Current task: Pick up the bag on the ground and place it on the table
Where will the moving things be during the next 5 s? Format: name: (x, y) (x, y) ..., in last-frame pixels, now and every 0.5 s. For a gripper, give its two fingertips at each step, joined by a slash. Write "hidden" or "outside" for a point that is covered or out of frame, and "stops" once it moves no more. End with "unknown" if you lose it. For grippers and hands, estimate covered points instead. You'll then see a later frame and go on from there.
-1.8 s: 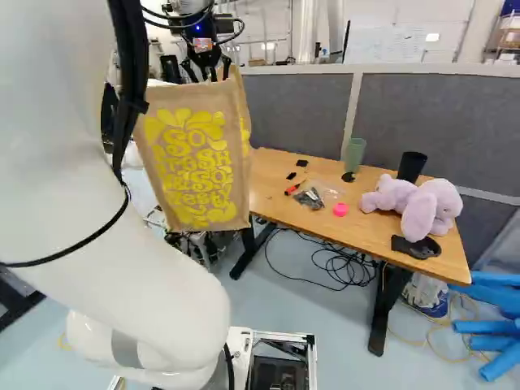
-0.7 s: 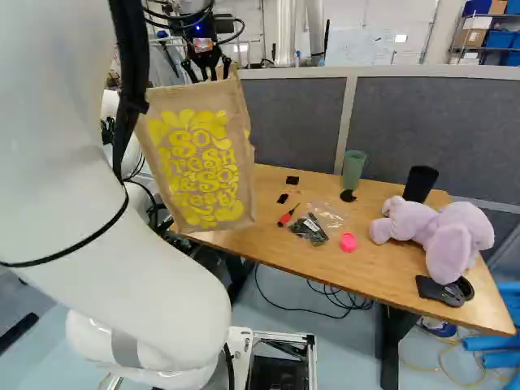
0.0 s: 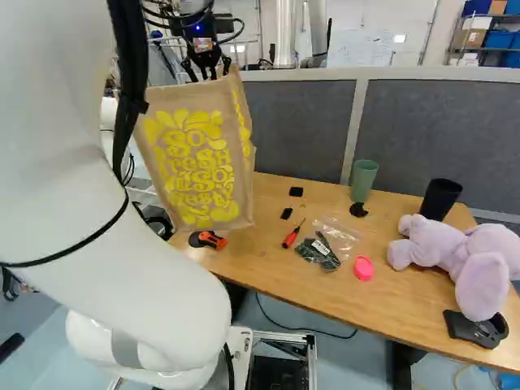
burlap bag with yellow print: (197, 152) (197, 152) (191, 150) (189, 150) (190, 152) (195, 157) (202, 164) (207, 165) (212, 164) (217, 161) (222, 163)
black gripper with orange fingertips: (214, 118)/(218, 118) (214, 118)/(218, 118) (216, 119)/(219, 120) (216, 120)/(219, 122) (217, 122)/(220, 123) (219, 127)/(223, 129) (223, 136)/(227, 137) (228, 138)/(231, 140) (232, 139)/(235, 140) (235, 139)/(238, 141) (238, 143)/(241, 145)

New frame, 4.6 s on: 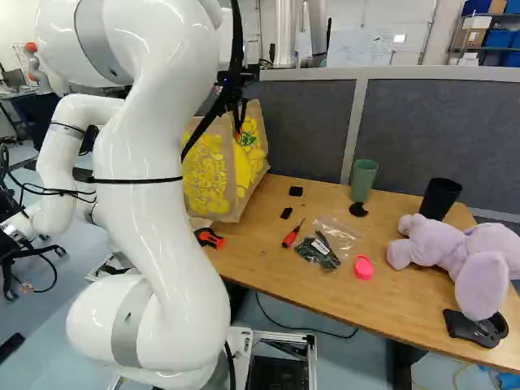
burlap bag with yellow print: (219, 161) (223, 164) (225, 167) (225, 169) (225, 171) (225, 171) (225, 171) (225, 171) (226, 169) (229, 164) (233, 157)
black gripper with orange fingertips: (236, 139)/(239, 141) (239, 145)/(242, 146) (239, 146)/(245, 146) (230, 138)/(251, 136) (222, 130)/(257, 126) (217, 115)/(256, 117) (214, 105)/(255, 111) stops

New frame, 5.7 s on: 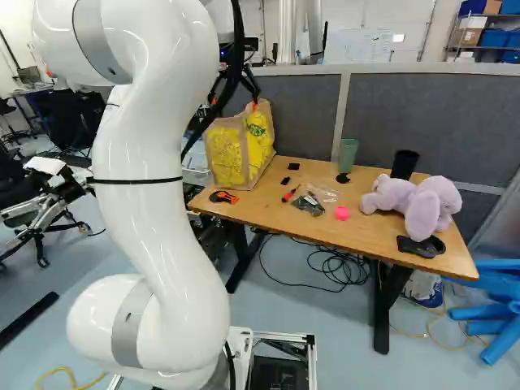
burlap bag with yellow print: (238, 147) (240, 141) (241, 137) (242, 136) stops
black gripper with orange fingertips: (214, 103)/(255, 109) (214, 103)/(255, 109) (214, 104)/(255, 109) (214, 104)/(256, 110) (214, 105)/(256, 110) (217, 112)/(257, 115) (220, 119)/(259, 121) (223, 127)/(260, 127) (225, 138)/(261, 137) (228, 151)/(264, 148) (231, 166)/(265, 160)

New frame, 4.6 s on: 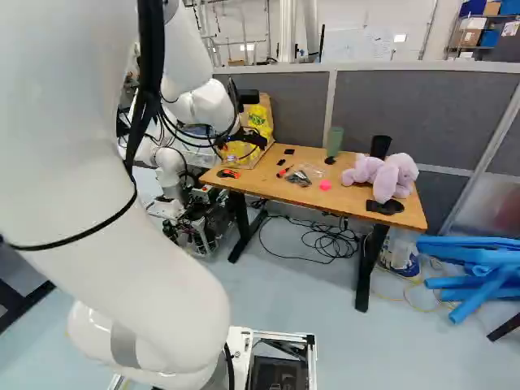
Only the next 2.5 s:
black gripper with orange fingertips: (229, 154)/(264, 150) (231, 169)/(266, 162) (232, 183)/(266, 174) (231, 194)/(266, 183) (231, 203)/(266, 192) (231, 209)/(266, 197)

